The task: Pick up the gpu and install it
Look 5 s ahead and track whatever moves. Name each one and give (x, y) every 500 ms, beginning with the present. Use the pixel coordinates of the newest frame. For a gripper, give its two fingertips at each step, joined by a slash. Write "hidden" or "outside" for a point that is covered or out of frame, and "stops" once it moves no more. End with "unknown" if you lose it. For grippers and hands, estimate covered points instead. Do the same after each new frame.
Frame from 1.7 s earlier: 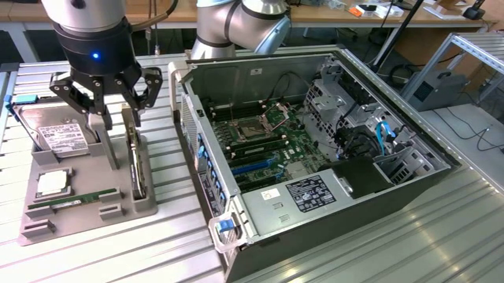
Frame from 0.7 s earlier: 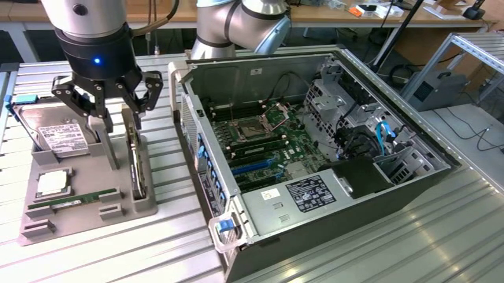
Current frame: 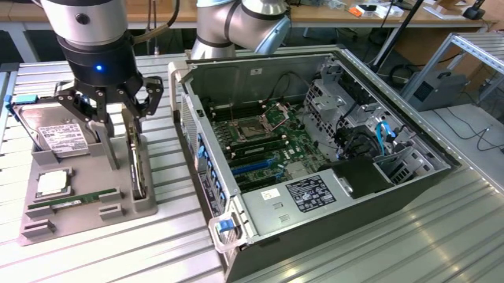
gripper: (138, 129)/(112, 131) (138, 131)/(113, 134) (139, 134)/(114, 137) (139, 136)/(115, 139) (139, 137)/(115, 140) (139, 138)/(115, 141) (140, 139)/(116, 142) (140, 141)/(116, 144) (141, 143)/(117, 146) (141, 146)/(118, 150) (142, 150)/(119, 153)

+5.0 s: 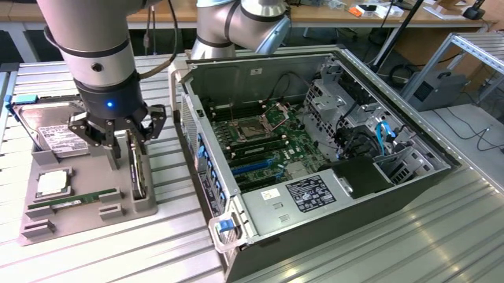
gripper: (142, 150)/(119, 153) (143, 154)/(120, 157) (144, 158)/(122, 161) (144, 160)/(122, 163) (144, 160)/(122, 164) (138, 162)/(129, 163) (138, 162)/(129, 163) (138, 162)/(129, 163) (138, 162)/(129, 163) (138, 160)/(128, 161) (137, 157)/(127, 159)

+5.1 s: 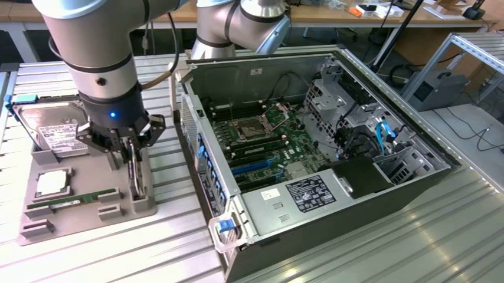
graphics card: (134, 158) (133, 157) (133, 157) (132, 155) (132, 154) (132, 153) (131, 152) (131, 150) (130, 148) stops
gripper: (137, 157)/(127, 159) (137, 155)/(127, 157) (137, 154)/(127, 155) (136, 152)/(126, 154) (136, 151)/(126, 152) (136, 150)/(126, 151) (135, 149)/(125, 150) (135, 147)/(125, 148) (135, 145)/(125, 146) (134, 143)/(124, 144) (134, 141)/(124, 142)

